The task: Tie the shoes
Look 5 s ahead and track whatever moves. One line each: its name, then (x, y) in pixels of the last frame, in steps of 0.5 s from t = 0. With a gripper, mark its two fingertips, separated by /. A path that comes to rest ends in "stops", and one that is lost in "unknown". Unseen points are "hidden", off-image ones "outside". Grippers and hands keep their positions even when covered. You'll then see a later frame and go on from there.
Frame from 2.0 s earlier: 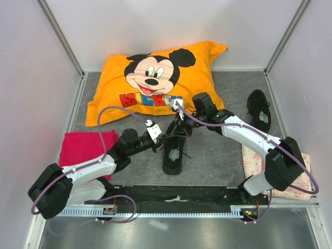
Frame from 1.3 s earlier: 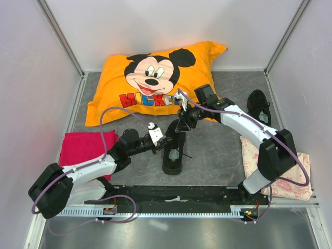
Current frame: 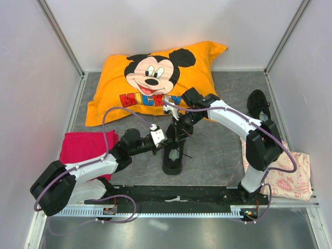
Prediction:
robot's left gripper: (172, 140)/(172, 140) (172, 140)/(172, 140) (174, 139)/(174, 139) (174, 139)/(174, 139) (174, 140)/(174, 140) (175, 138)/(175, 138) (176, 138)/(176, 138) (178, 137)/(178, 137) (178, 136)/(178, 136) (178, 137)/(178, 137) (180, 138)/(180, 138)
robot's right gripper: (176, 141)/(176, 140) (177, 137)/(177, 137) (177, 134)/(177, 134) (176, 136)/(177, 134) (177, 138)/(177, 138) (176, 134)/(176, 134) (175, 134)/(175, 134) (176, 134)/(176, 134) (180, 130)/(182, 128) (187, 139)/(187, 138) (183, 139)/(183, 138)

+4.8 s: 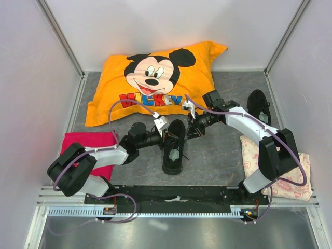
robot's left gripper: (179, 138)/(179, 138) (180, 138)/(180, 138) (180, 138)/(180, 138) (180, 138)/(180, 138) (180, 138)/(180, 138) (180, 138)/(180, 138) (180, 138)/(180, 138) (177, 134)/(179, 139) (162, 126)/(165, 136) (166, 127)/(167, 140) (169, 125)/(168, 136)
robot's right gripper: (185, 139)/(185, 138) (181, 139)/(181, 139) (181, 139)/(181, 138) (182, 140)/(182, 139) (182, 140)/(182, 138) (181, 138)/(181, 136) (181, 138)/(181, 138) (181, 138)/(181, 138) (178, 138)/(178, 138) (176, 139)/(176, 139) (175, 139)/(175, 139)

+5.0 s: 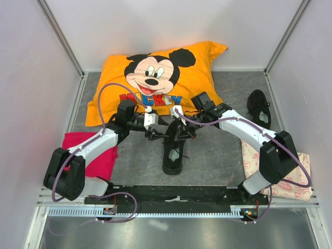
robot's left gripper: (169, 125)/(168, 136) (171, 131)/(171, 136) (170, 135)/(170, 135) (165, 136)/(165, 136) (162, 138)/(162, 138) (160, 141)/(160, 141) (162, 137)/(162, 137) (163, 138)/(163, 138) (162, 134)/(163, 140) (168, 135)/(167, 146) (170, 140)/(170, 140)
robot's right gripper: (175, 139)/(175, 139) (175, 138)/(175, 138) (177, 137)/(177, 137) (188, 137)/(188, 137) (196, 139)/(196, 139) (196, 142)/(196, 142) (191, 147)/(190, 135) (185, 149)/(183, 138) (183, 142)/(183, 142) (182, 141)/(182, 141) (182, 139)/(182, 139)

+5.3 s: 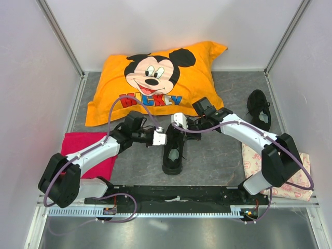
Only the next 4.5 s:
robot's left gripper: (167, 140)/(167, 140) (166, 140)/(166, 140) (165, 141)/(165, 141) (165, 141)/(165, 141) (164, 143)/(164, 143) (165, 142)/(165, 142) (163, 143)/(163, 143) (164, 142)/(164, 144) (154, 127)/(158, 142) (136, 96)/(148, 103)
robot's right gripper: (184, 139)/(184, 139) (186, 141)/(186, 141) (187, 140)/(187, 140) (188, 140)/(188, 140) (189, 140)/(189, 140) (189, 140)/(189, 140) (191, 138)/(191, 138) (190, 145)/(190, 136) (195, 145)/(196, 129) (201, 117)/(212, 109)

